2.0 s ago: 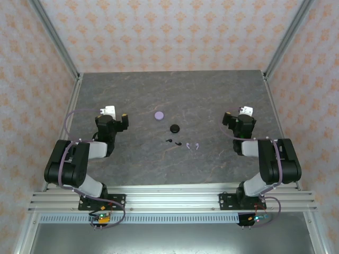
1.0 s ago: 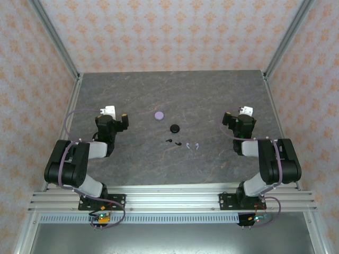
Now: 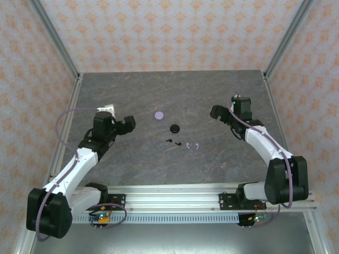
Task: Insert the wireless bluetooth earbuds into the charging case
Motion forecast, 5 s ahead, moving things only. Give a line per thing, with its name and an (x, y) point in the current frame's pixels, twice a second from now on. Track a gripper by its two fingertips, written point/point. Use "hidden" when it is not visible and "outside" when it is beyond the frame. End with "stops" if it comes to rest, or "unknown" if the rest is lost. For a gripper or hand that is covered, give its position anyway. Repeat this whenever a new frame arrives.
robot's left gripper: (114, 122)/(131, 119) (146, 127)/(157, 126) (162, 125)/(165, 125) (166, 124)/(168, 123) (167, 125)/(169, 124) (167, 127)/(169, 127) (165, 133)/(168, 132) (167, 121)/(170, 121) (170, 124)/(172, 124) (170, 126)/(172, 125) (167, 128)/(170, 128)
robot's right gripper: (215, 111)/(231, 117) (190, 123)/(197, 125) (185, 131)/(185, 131) (182, 130)/(182, 130) (180, 129)/(181, 129) (181, 127)/(181, 127) (183, 125)/(183, 125) (185, 129)/(185, 129) (182, 133)/(182, 133) (182, 133)/(182, 133) (183, 129)/(183, 129)

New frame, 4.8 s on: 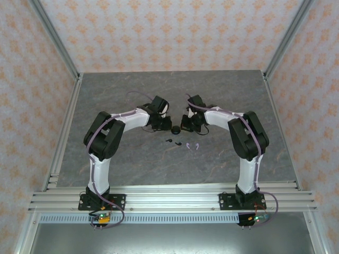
robot's left gripper: (168, 128)/(170, 128) (167, 130)/(169, 130) (167, 126)/(168, 126) (169, 126)/(170, 126) (169, 129)/(170, 129) (165, 131)/(167, 130) (161, 131)/(168, 129) (166, 131)/(172, 128) (167, 132)/(173, 129) (169, 131)/(175, 129) (171, 131)/(176, 128)

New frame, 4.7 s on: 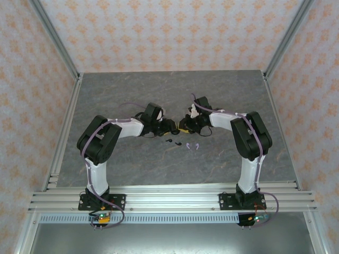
black round charging case: (175, 130) (176, 130) (176, 129) (176, 128) (175, 129) (175, 129) (171, 115) (173, 113) (176, 116) stops
robot's left gripper: (170, 131)/(176, 128) (171, 130)/(176, 127) (172, 130)/(176, 127) (173, 129)/(177, 126) (174, 129)/(178, 127) (174, 129)/(176, 127) (170, 114)/(172, 114) (173, 112)/(174, 113) (176, 115)/(177, 116) stops
robot's right gripper: (179, 129)/(181, 130) (179, 128)/(181, 129) (180, 127)/(181, 128) (180, 126)/(181, 128) (180, 127)/(181, 128) (183, 127)/(186, 129) (188, 114)/(192, 115) (180, 117)/(183, 117) (178, 117)/(181, 116) stops

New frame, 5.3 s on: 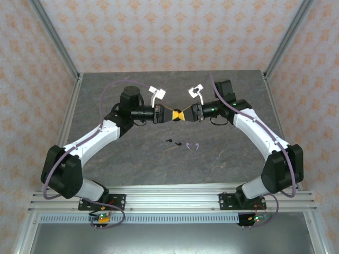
robot's right gripper: (178, 117)/(179, 116) (180, 114)/(181, 113) (180, 112)/(181, 111) (181, 111)/(182, 111) (182, 112)/(184, 111) (183, 112)/(186, 110) (180, 116)/(182, 115) (181, 114)/(182, 113) (181, 111)/(182, 110) (181, 112)/(183, 111) (182, 114)/(187, 112)

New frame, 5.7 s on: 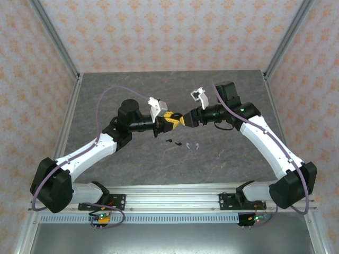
black round charging case: (176, 117) (177, 118) (176, 119) (174, 120) (172, 121) (171, 122) (170, 122) stops
robot's left gripper: (177, 118)/(179, 121) (177, 120)/(178, 123) (179, 122)/(180, 125) (176, 125)/(177, 128) (173, 124)/(174, 127) (171, 124)/(173, 128) (171, 125)/(172, 128) stops
robot's right gripper: (181, 120)/(186, 117) (182, 116)/(188, 113) (191, 107)/(200, 106) (194, 123)/(202, 123) (182, 137)/(187, 137) (178, 145)/(180, 146) (178, 147)/(180, 147) (179, 143)/(181, 143) (177, 140)/(180, 140) (176, 137)/(182, 138) (174, 135)/(180, 136)

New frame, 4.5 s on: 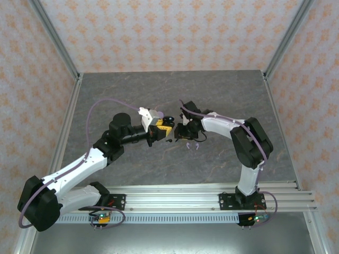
black earbud: (177, 139) (177, 139) (177, 139) (181, 138) (194, 131) (192, 131) (190, 131) (188, 131) stops
robot's right gripper: (176, 137)/(182, 138) (174, 135)/(180, 136) (175, 137)/(180, 138) (180, 136)/(183, 136) (193, 130)/(196, 130) (190, 129)/(194, 128) (185, 130)/(192, 129) (182, 130)/(189, 128) (183, 127)/(190, 126) (183, 127)/(190, 127) (184, 129)/(190, 129)

